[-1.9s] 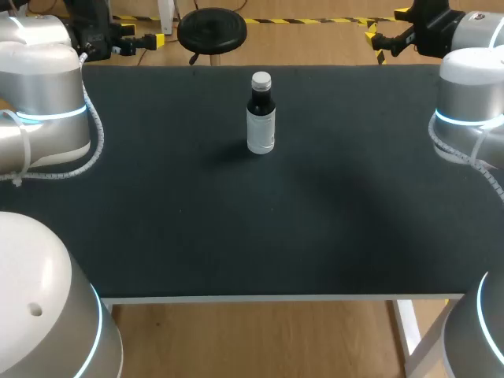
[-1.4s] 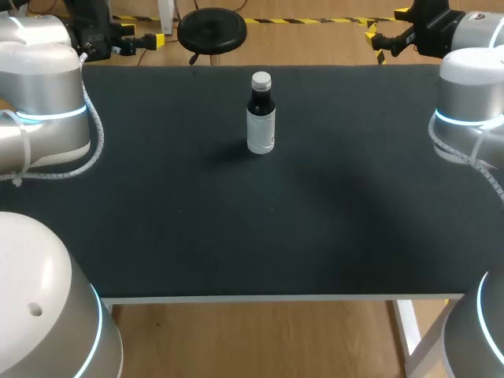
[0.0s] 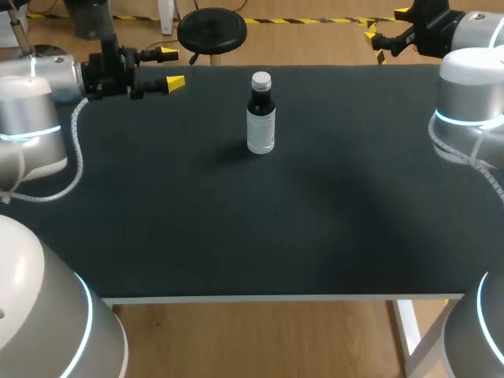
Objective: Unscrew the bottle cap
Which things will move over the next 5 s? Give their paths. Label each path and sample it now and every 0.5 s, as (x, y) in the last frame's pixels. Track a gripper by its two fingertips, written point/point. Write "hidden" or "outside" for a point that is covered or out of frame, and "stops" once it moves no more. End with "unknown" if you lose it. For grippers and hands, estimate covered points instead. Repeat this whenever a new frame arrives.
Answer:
robot's left gripper: (178, 52)/(183, 74) (178, 53)/(184, 74) (192, 62)/(195, 86) (223, 81)/(222, 104) (241, 83)/(237, 106) (256, 82)/(250, 105) (267, 82)/(259, 105) (272, 83)/(263, 105) (274, 82)/(264, 105) (271, 87)/(267, 97) (268, 85)/(263, 96)

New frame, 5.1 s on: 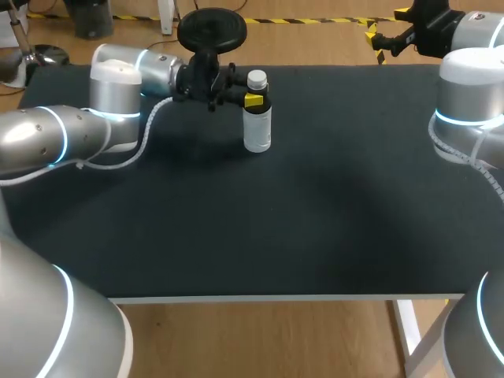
robot's right gripper: (367, 33)/(393, 13) (367, 33)/(393, 13) (367, 33)/(393, 13) (367, 33)/(393, 13) (333, 36)/(357, 15) (315, 55)/(336, 33) (317, 55)/(338, 33) (301, 61)/(321, 40) (270, 78)/(290, 56) (252, 84)/(274, 63) (242, 86)/(262, 66)

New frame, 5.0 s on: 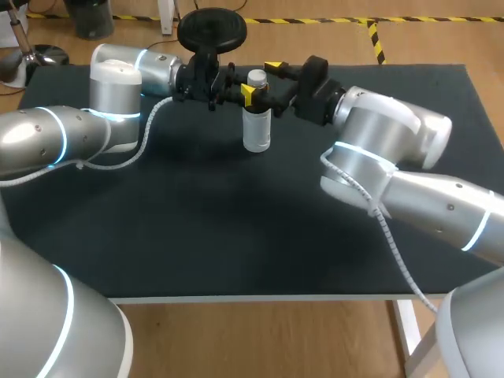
white bottle cap: (257, 78) (257, 78) (257, 78) (257, 78) (256, 78) (254, 79) (255, 77) (269, 77) (299, 82) (324, 95) (335, 109)
robot's right gripper: (242, 86)/(262, 66) (240, 87)/(259, 68) (239, 84)/(260, 64) (234, 83)/(257, 64) (239, 81)/(254, 69) (242, 79)/(252, 71) (245, 77)/(253, 69) (247, 75)/(251, 66) (283, 73)/(283, 62) (319, 100)/(322, 91) (325, 111)/(333, 102)

